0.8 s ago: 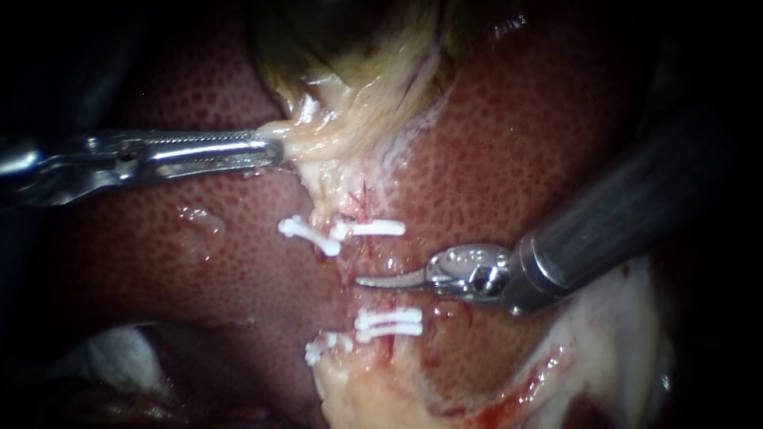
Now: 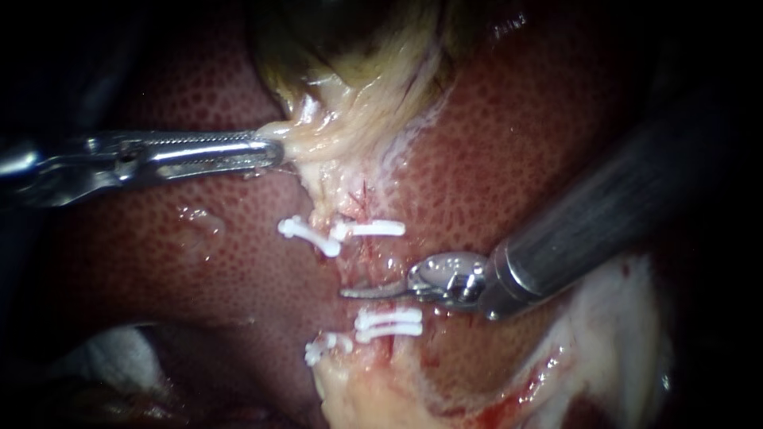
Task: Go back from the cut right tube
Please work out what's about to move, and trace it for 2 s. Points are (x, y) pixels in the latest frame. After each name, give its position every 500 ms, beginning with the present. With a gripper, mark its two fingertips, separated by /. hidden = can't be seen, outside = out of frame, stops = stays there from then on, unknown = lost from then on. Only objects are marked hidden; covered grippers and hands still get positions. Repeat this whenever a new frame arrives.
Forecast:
left grasper: (284, 145)/(283, 158) (282, 145)/(281, 158) (280, 143)/(279, 157) (294, 151)/(293, 164) (310, 158)/(309, 173)
right scissors gripper: (341, 290)/(340, 293) (350, 281)/(352, 326) (407, 252)/(414, 303) (455, 218)/(463, 273) (469, 206)/(476, 263)

